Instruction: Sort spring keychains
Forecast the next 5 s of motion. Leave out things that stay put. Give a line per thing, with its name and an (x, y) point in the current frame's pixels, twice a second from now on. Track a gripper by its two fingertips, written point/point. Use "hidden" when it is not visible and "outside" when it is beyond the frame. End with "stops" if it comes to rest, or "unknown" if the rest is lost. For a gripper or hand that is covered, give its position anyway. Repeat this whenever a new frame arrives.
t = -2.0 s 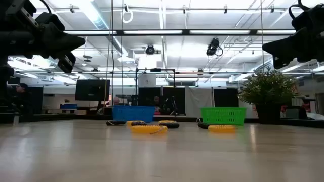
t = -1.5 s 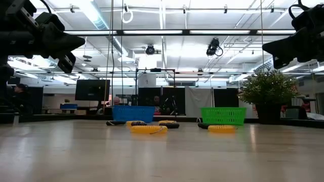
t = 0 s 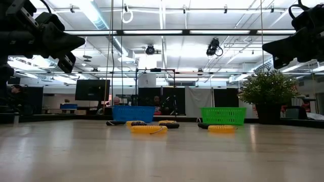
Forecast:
robot's left gripper: (85, 43)/(85, 43) (90, 40)/(90, 40) outside outside outside outside outside outside outside (117, 5)/(117, 3) (117, 6)/(117, 4)
robot's right gripper: (263, 48)/(262, 49) (264, 21)/(263, 22) outside outside outside outside outside outside/(180, 0) (189, 18)/(192, 30) (197, 44)/(200, 52) (200, 80)/(203, 83)

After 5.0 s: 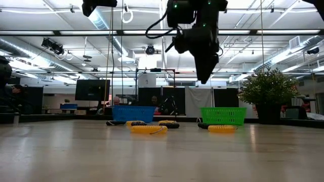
black spring keychain: (209, 126) (209, 126) (209, 126) (209, 126) (210, 126) (211, 99) (212, 54) (213, 23) (213, 48) (213, 73) (228, 95)
robot's right gripper: (200, 80)/(203, 83) (193, 99)/(204, 100) (190, 112)/(201, 113) (194, 122)/(206, 122) (199, 122)/(200, 122) (202, 100)/(202, 100) (208, 15)/(208, 15) (209, 9)/(209, 9) (191, 36)/(191, 36) (213, 65)/(213, 65) (226, 87)/(226, 87)

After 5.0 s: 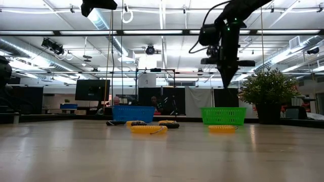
black spring keychain: (228, 95) (230, 103) (232, 111) (228, 119) stops
robot's right gripper: (226, 87)/(226, 87) (233, 99)/(233, 99) (229, 106)/(229, 106) (227, 113)/(227, 113) (225, 114)/(230, 113) (216, 83)/(222, 84) (219, 55)/(219, 55) (248, 16)/(248, 16) (235, 6)/(231, 13) (225, 38)/(218, 47) (236, 88)/(227, 91)

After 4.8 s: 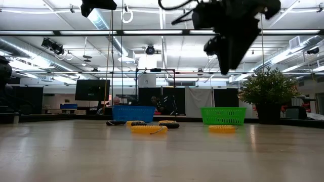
yellow spring keychain: (222, 129) (222, 129) (222, 129) (222, 129) (222, 129) (223, 126) (219, 98) (208, 27) (213, 45) (210, 59) (207, 72)
robot's right gripper: (233, 69)/(225, 74) (240, 110)/(230, 110) (238, 122)/(229, 121) (230, 124)/(225, 122) (234, 124)/(228, 123) (233, 131)/(229, 130) (224, 95)/(224, 95) (211, 19)/(211, 19) (215, 42)/(215, 43) (208, 53)/(208, 53) (205, 68)/(206, 68)

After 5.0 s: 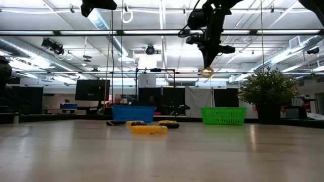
yellow spring keychain: (207, 72) (175, 23) hidden hidden hidden hidden hidden hidden hidden hidden (134, 9)
robot's left gripper: (116, 9)/(117, 7) (116, 8)/(117, 7) (120, 2)/(120, 0) outside outside outside outside outside outside outside (133, 8)/(134, 8)
robot's right gripper: (205, 68)/(206, 68) (178, 17)/(178, 18) outside outside outside outside outside outside outside outside outside

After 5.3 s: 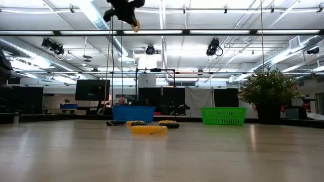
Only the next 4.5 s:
yellow spring keychain: (136, 25) (140, 51) (135, 77) (130, 97) (135, 103) (139, 104) hidden hidden hidden hidden
robot's left gripper: (136, 24)/(137, 24) (137, 54)/(138, 54) (137, 78)/(137, 77) (130, 99)/(130, 99) (138, 103)/(138, 103) (142, 103)/(142, 103) (140, 111)/(141, 111) (139, 114)/(140, 114) (134, 112)/(138, 112) (134, 88)/(137, 87)

